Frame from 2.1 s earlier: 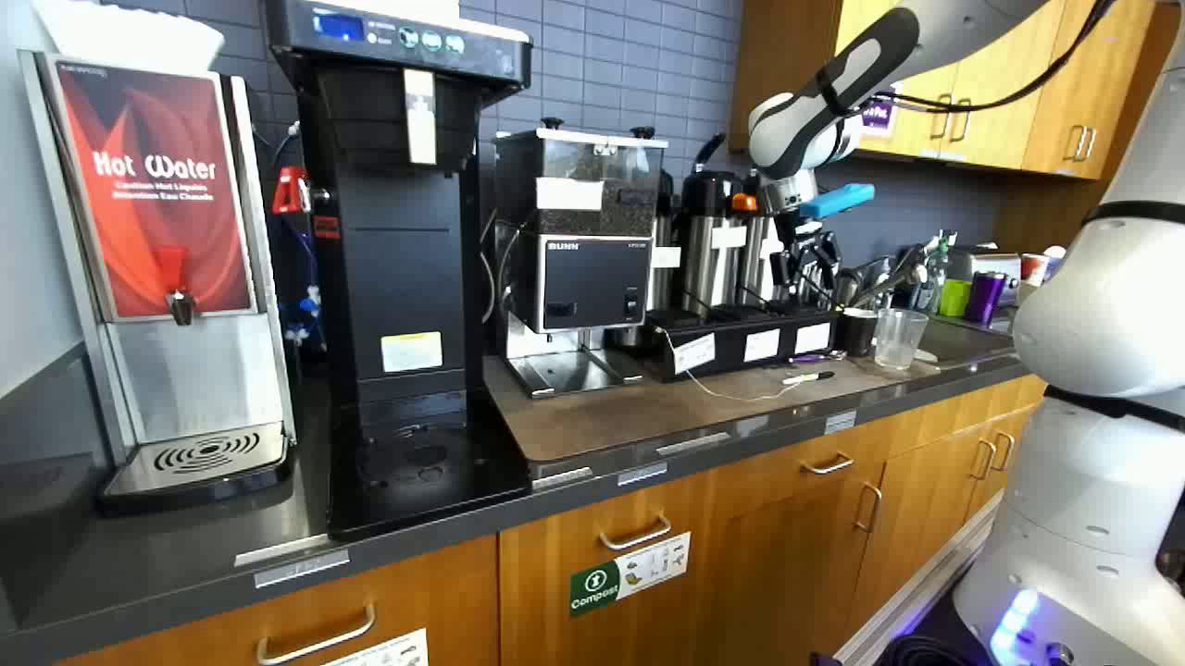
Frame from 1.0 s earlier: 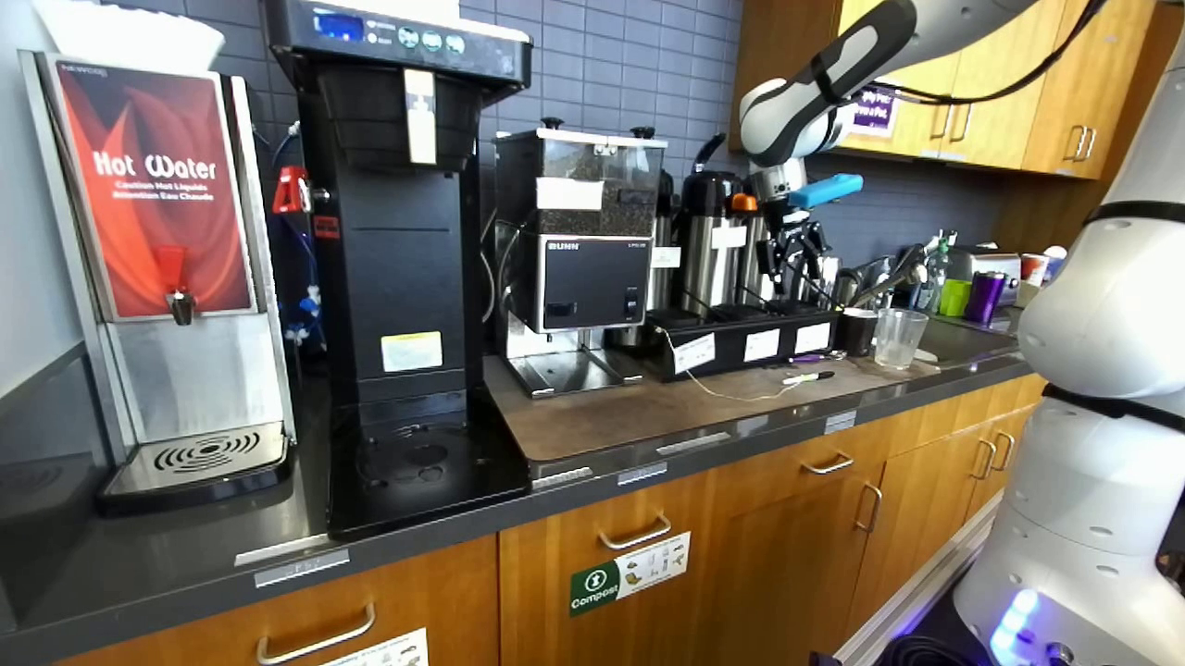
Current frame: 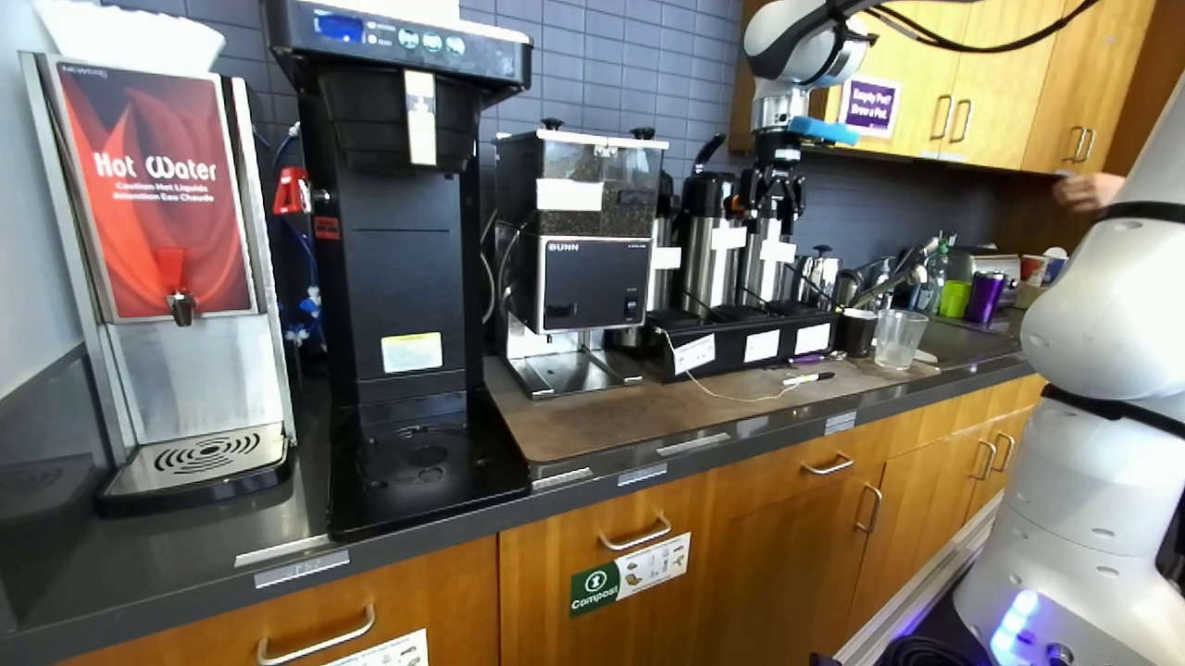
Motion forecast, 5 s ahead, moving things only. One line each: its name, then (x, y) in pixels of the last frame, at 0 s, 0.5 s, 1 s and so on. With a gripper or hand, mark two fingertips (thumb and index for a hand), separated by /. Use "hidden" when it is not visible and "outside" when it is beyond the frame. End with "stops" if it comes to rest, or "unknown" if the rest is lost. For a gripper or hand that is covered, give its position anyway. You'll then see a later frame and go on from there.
wooden cabinet door with metal handle: (1004, 74) (1011, 74) (1096, 74) (1094, 77) (1083, 82) stops
human hand: (1061, 178)/(1054, 189) (968, 117)/(961, 126) outside outside outside outside outside outside (998, 150)/(1004, 139) (1004, 89)/(1011, 75) outside
gripper: (787, 233)/(755, 233) (767, 222)/(741, 217) (742, 210)/(716, 202) (720, 183)/(694, 168) (711, 170)/(686, 149) (703, 163)/(680, 135) (697, 162)/(677, 128) (691, 164)/(673, 127) (680, 170)/(664, 133) (671, 167)/(655, 129) (667, 162)/(652, 125)

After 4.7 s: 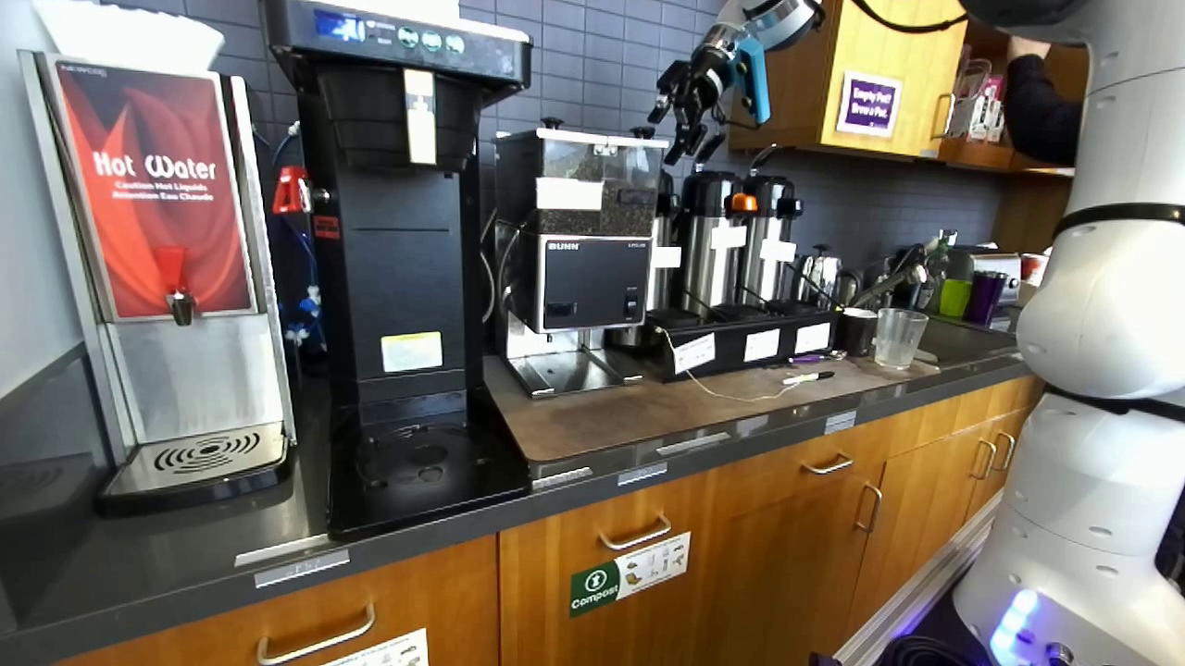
gripper: (668, 163)/(653, 126) (663, 160)/(651, 131) (662, 157)/(657, 146) (663, 153)/(659, 143) (663, 147)/(659, 137) (663, 136)/(659, 127) (663, 127)/(660, 118) (665, 120)/(663, 111) (666, 120)/(665, 111) (645, 121)/(646, 111) (651, 116)/(651, 103)

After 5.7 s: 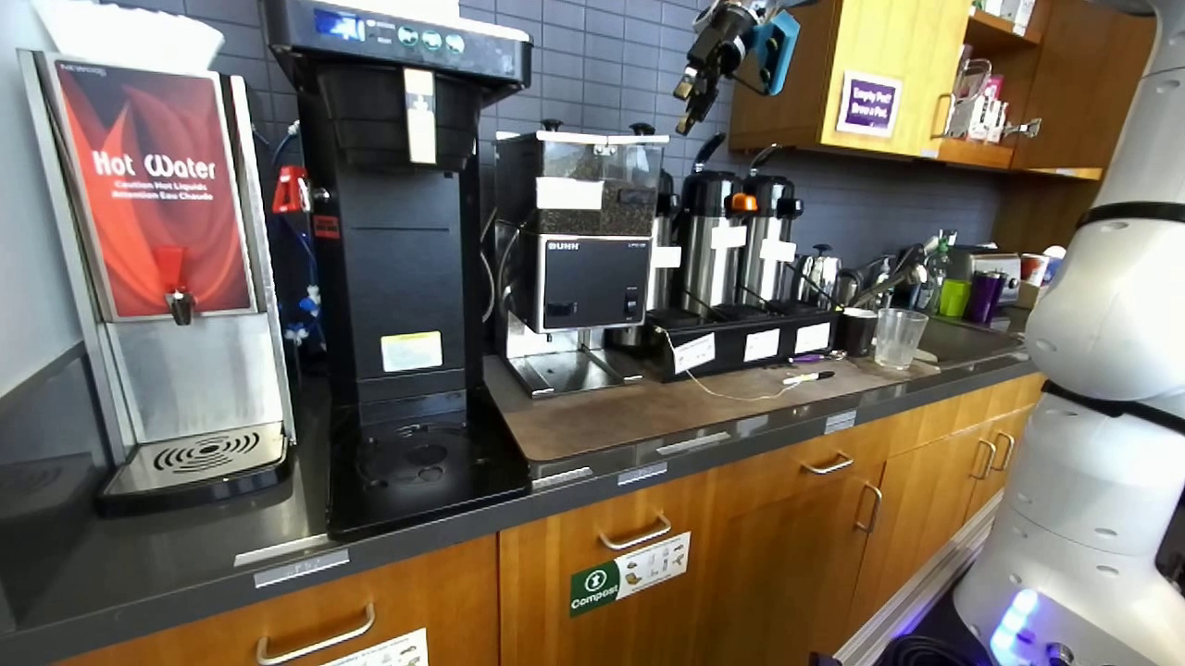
coffee grinder hopper lid with black knob: (620, 139) (620, 139) (620, 139) (620, 139) (620, 139) (620, 138) (620, 137) (619, 136) (615, 130) (611, 122) (607, 116)
small white box: hidden hidden hidden (1082, 151) (1054, 68) (1009, 13) hidden hidden hidden hidden hidden
human hand: outside outside outside outside (1054, 94)/(1070, 74) (1009, 20)/(1004, 7) outside outside outside outside outside
gripper: (680, 134)/(678, 102) (691, 145)/(687, 123) (689, 149)/(687, 144) (680, 156)/(680, 156) (671, 159)/(671, 159) (666, 155)/(666, 155) (661, 152)/(661, 152) (661, 150)/(661, 149) (661, 133)/(661, 133) (657, 117)/(657, 117) (642, 126)/(642, 125)

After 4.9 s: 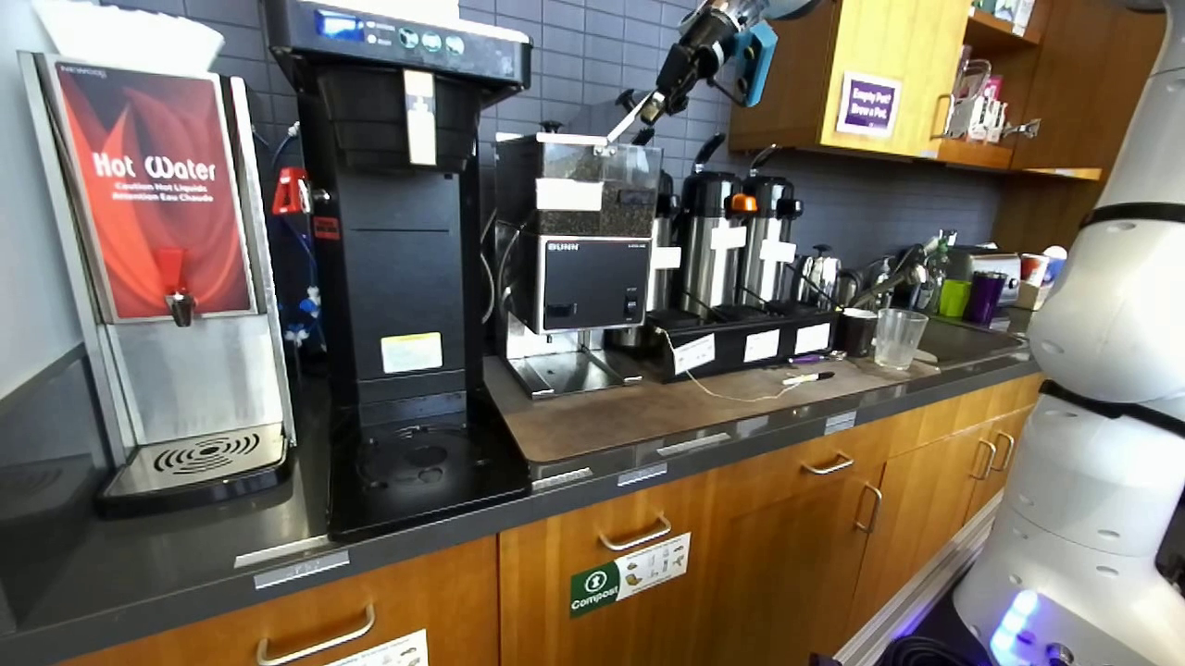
coffee grinder hopper lid with black knob: (607, 117) (605, 115) (603, 114) (602, 113) (598, 112) (614, 126) (620, 142) stops
gripper: (645, 123)/(645, 123) (640, 127)/(640, 126) (637, 121)/(638, 121) (631, 117)/(631, 116) (629, 111)/(630, 111) (629, 111)/(629, 110) (644, 103)/(644, 102) (662, 121)/(663, 121) (671, 138)/(672, 137) (667, 151)/(667, 151) (664, 158)/(664, 158)

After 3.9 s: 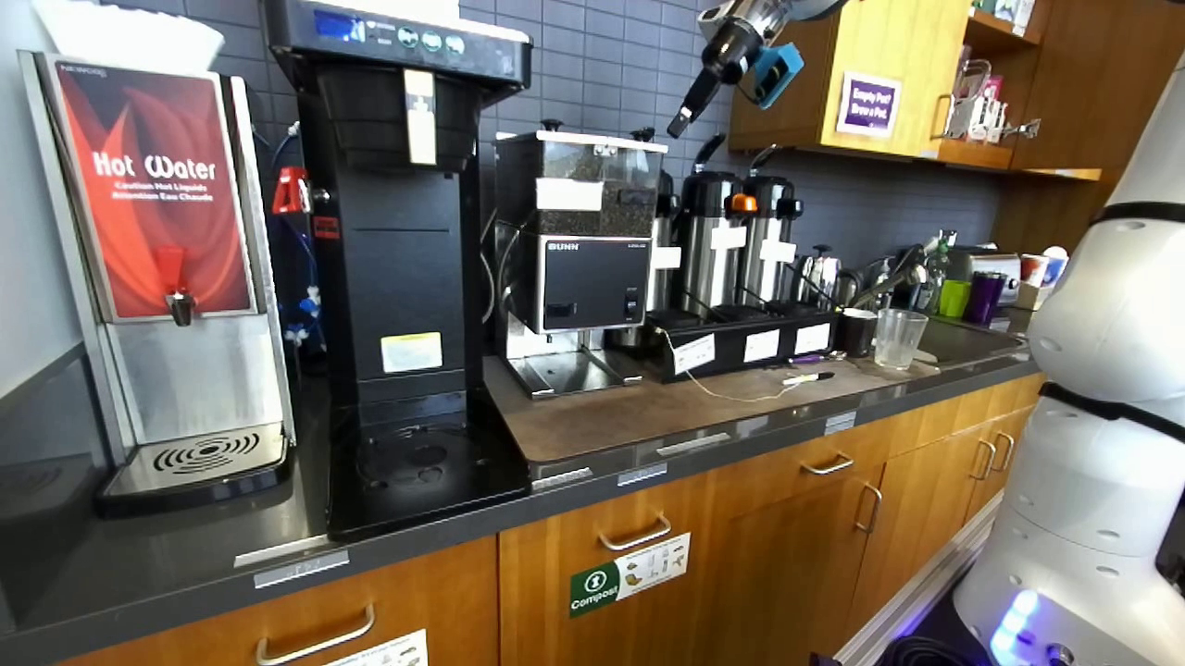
gripper: (671, 136)/(671, 136) (668, 149)/(668, 149) (664, 158)/(664, 158) stops

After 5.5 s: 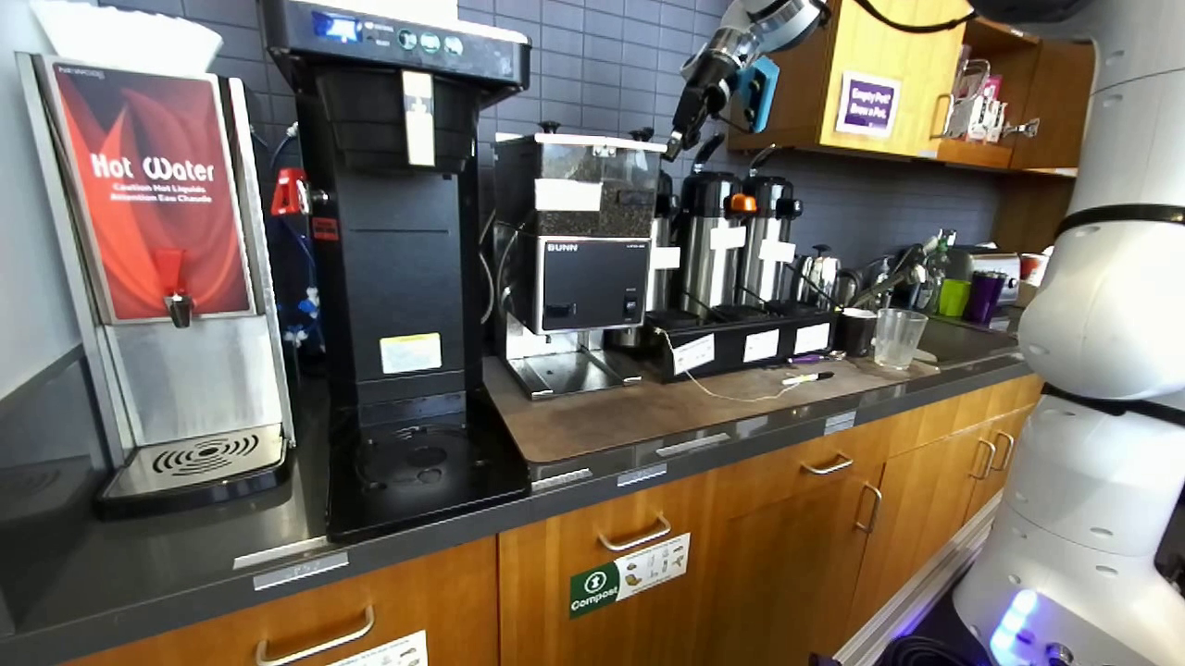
wooden cabinet door with metal handle: (1076, 85) (1076, 85) (1076, 85) (1076, 85) (1074, 84) (1066, 79) (1050, 76) (1023, 75) (1004, 74) stops
gripper: (667, 159)/(667, 158) (671, 137)/(671, 137) (658, 128)/(658, 128) (656, 130)/(656, 129) (670, 122)/(670, 122) (688, 136)/(688, 135) (684, 151)/(684, 151) (671, 154)/(670, 154) (661, 152)/(661, 151) (656, 149)/(656, 149) (656, 143)/(656, 142)

